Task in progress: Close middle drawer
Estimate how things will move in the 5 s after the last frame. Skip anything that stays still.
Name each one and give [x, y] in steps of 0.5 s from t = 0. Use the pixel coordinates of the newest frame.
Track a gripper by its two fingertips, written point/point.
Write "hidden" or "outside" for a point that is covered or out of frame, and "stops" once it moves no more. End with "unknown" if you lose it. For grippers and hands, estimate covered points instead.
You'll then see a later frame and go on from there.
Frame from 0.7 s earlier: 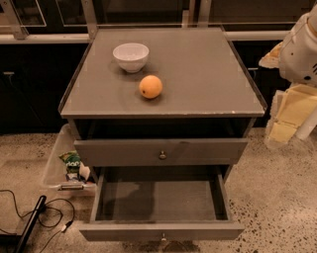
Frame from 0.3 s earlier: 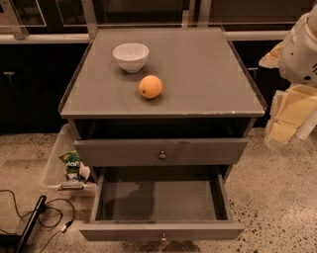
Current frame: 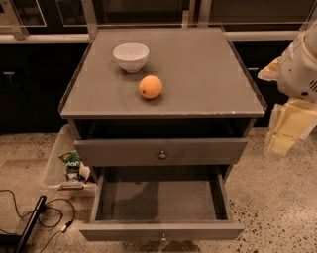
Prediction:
robot gripper: [259, 76]/[273, 155] [250, 124]/[264, 192] [245, 182]/[252, 219] [244, 193]/[248, 208] [236, 207]/[238, 213] [224, 218]/[226, 222] [219, 220]/[221, 225] [215, 225]/[217, 229] [208, 232]/[210, 237] [205, 237]/[206, 242] [203, 238]/[205, 243]

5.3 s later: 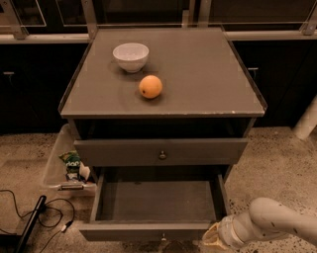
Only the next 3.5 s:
gray wooden drawer with brass knob: [161, 204] [161, 204] [161, 198] [161, 189] [161, 183] [161, 180] [161, 177] [161, 177]
robot gripper: [203, 239]/[204, 243] [203, 235]/[207, 251] [204, 225]/[212, 251] [199, 217]/[203, 242] [196, 212]/[199, 231] [195, 209]/[197, 221] [194, 206]/[195, 210] [193, 198]/[194, 212]

